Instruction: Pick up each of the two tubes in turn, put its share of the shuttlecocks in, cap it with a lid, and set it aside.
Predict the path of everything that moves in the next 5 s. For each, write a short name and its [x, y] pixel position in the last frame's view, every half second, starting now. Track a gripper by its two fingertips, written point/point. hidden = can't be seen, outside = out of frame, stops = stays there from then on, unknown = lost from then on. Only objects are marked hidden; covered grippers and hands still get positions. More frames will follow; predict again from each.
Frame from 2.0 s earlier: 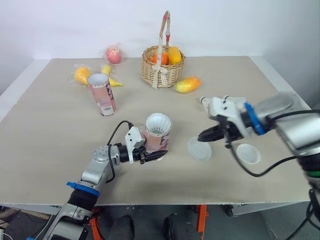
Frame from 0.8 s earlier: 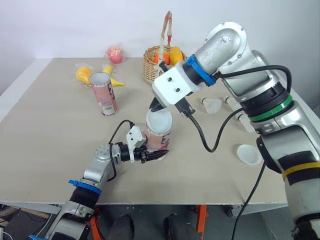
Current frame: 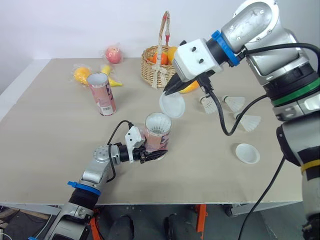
white round plastic lid: [172, 104] [165, 121] [159, 121] [162, 121] [163, 123] [164, 125] [165, 127] [159, 123] [158, 123] [157, 124] [155, 124]
right gripper: [165, 95]/[163, 91] [155, 115]/[153, 112] [150, 115]/[147, 112] [152, 115]/[150, 112] [154, 116]/[152, 113] [156, 118]/[153, 114] [158, 119]/[155, 116] [164, 114]/[156, 101] [161, 118]/[159, 112] [152, 124]/[151, 121] [151, 123]/[149, 120]

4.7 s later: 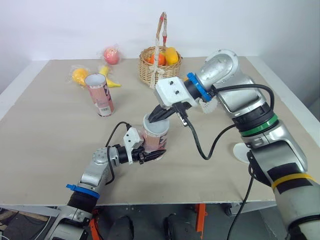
pink shuttlecock tube: [155, 137] [153, 139] [151, 140] [150, 140] [151, 140] [153, 140] [155, 139] [156, 139] [156, 139] [150, 139] [174, 122]
pink shuttlecock tube: [99, 95] [98, 98] [97, 99] [97, 100] [98, 99] [99, 97] [100, 95] [101, 93] [102, 92] [102, 92] [106, 91]
white round plastic lid: [156, 124] [154, 125] [152, 125] [150, 126] [152, 126] [155, 126] [156, 127] [158, 127] [157, 127] [151, 125] [178, 108]
white feather shuttlecock: [207, 105] [204, 107] [201, 107] [201, 107] [202, 107] [206, 106] [209, 106] [212, 105] [213, 105] [212, 105] [217, 105]
white feather shuttlecock: hidden hidden hidden hidden hidden [246, 124] [247, 123] [250, 122] [252, 123] [250, 123] [255, 124]
left gripper: [166, 150]/[159, 135] [164, 151]/[158, 136] [163, 151]/[156, 137] [162, 152]/[156, 137] [163, 152]/[157, 137] [165, 152]/[158, 137] [165, 155]/[157, 138] [148, 158]/[140, 140] [127, 156]/[118, 137] [127, 147]/[118, 125] [170, 122]/[159, 99]
right gripper: [150, 122]/[148, 119] [151, 124]/[149, 120] [149, 124]/[147, 121] [146, 125]/[144, 122] [144, 126]/[142, 123] [168, 118]/[167, 115] [186, 138]/[189, 123] [174, 157]/[179, 135] [157, 156]/[163, 134] [146, 155]/[153, 135] [167, 136]/[173, 124]

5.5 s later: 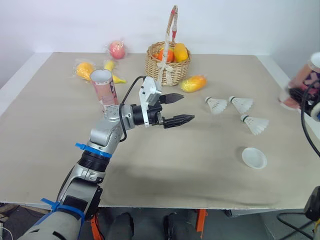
pink shuttlecock tube: [303, 83] [305, 106] [304, 114] [303, 114] [302, 115] [301, 115] [301, 115] [301, 115] [304, 116] [304, 116] [301, 114]
pink shuttlecock tube: [105, 91] [103, 93] [103, 93] [104, 93] [105, 92] [106, 92] [105, 91] [104, 90] [122, 89] [153, 108] [154, 122]
white round plastic lid: [319, 61] [319, 88] [319, 98] [319, 98] [319, 99] [319, 99] [318, 99] [318, 99] [319, 100] [319, 100] [318, 98]
left gripper: [195, 116]/[185, 97] [205, 112]/[193, 91] [207, 113]/[195, 92] [188, 114]/[174, 96] [157, 112]/[140, 100] [126, 109]/[107, 104] [116, 103]/[96, 101] [117, 99]/[96, 97] [134, 102]/[117, 95] [163, 125]/[153, 112] [158, 141]/[155, 125]
right gripper: [289, 91]/[298, 83] [288, 112]/[297, 103] [284, 125]/[298, 116] [260, 127]/[276, 116] [223, 125]/[238, 113] [186, 123]/[200, 109] [172, 123]/[186, 109] [174, 124]/[188, 109] [193, 130]/[208, 114] [223, 138]/[239, 124] [225, 132]/[241, 121]

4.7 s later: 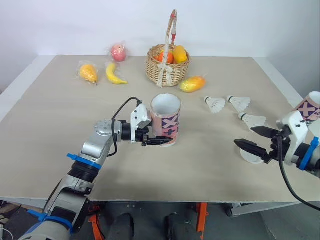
pink shuttlecock tube: [302, 116] [299, 113] [302, 113] [300, 112] [297, 110] [297, 110] [299, 113] [301, 113] stops
pink shuttlecock tube: [166, 121] [147, 124] [130, 130] [127, 134] [126, 137] [127, 138] [130, 138] stops
white round plastic lid: [319, 99] [316, 97] [319, 97] [317, 96] [312, 94] [310, 94] [316, 96] [318, 97] stops
white feather shuttlecock: [215, 104] [211, 103] [214, 103] [209, 99] [191, 101] [159, 113] [138, 129] [134, 138] stops
white feather shuttlecock: [253, 121] [250, 120] [254, 121] [250, 119] [249, 118] hidden hidden [251, 121] [252, 121] [251, 121] [245, 114]
left gripper: [174, 139]/[168, 124] [148, 142]/[147, 126] [129, 148]/[130, 131] [125, 152]/[128, 136] [122, 155]/[126, 139] [123, 155]/[126, 139] [125, 155]/[128, 139] [126, 157]/[129, 140] stops
right gripper: [234, 140]/[250, 128] [218, 127]/[235, 116] [202, 110]/[219, 102] [203, 106]/[212, 100] [193, 108]/[199, 104] [168, 122]/[173, 114] [154, 131]/[152, 117] [216, 118]/[226, 106] [247, 123]/[264, 119] [245, 129]/[256, 127] [243, 120]/[248, 118]

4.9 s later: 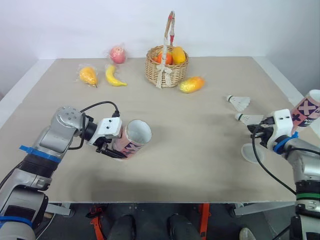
white feather shuttlecock: [250, 120] [216, 98] [157, 115] [142, 127] [136, 135] stops
white feather shuttlecock: [238, 103] [238, 103] hidden [238, 103] hidden hidden hidden [230, 103] [227, 110] [225, 117] [223, 118]
right gripper: [247, 126]/[253, 125] [217, 105]/[221, 102] [164, 122]/[167, 117] [159, 128]/[160, 120] [200, 107]/[207, 95] [209, 108]/[216, 97] [219, 109]/[224, 100] [223, 112]/[228, 104] [220, 119]/[227, 109] [217, 125]/[226, 114] [212, 129]/[221, 121]

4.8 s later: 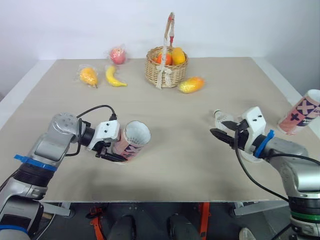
pink shuttlecock tube: [302, 113] [303, 113] [304, 114] [302, 114] [306, 115] [308, 117] stops
white feather shuttlecock: [223, 119] [222, 117] [207, 115] [170, 111] [149, 124] [140, 134] stops
right gripper: [210, 130]/[222, 122] [214, 128]/[220, 121] [203, 125]/[207, 119] [169, 122]/[178, 116] [151, 132]/[154, 125] [160, 141]/[152, 115] [156, 125]/[156, 121] [139, 142]/[138, 139] [141, 134]/[139, 130] [148, 128]/[146, 125] [141, 140]/[138, 137]

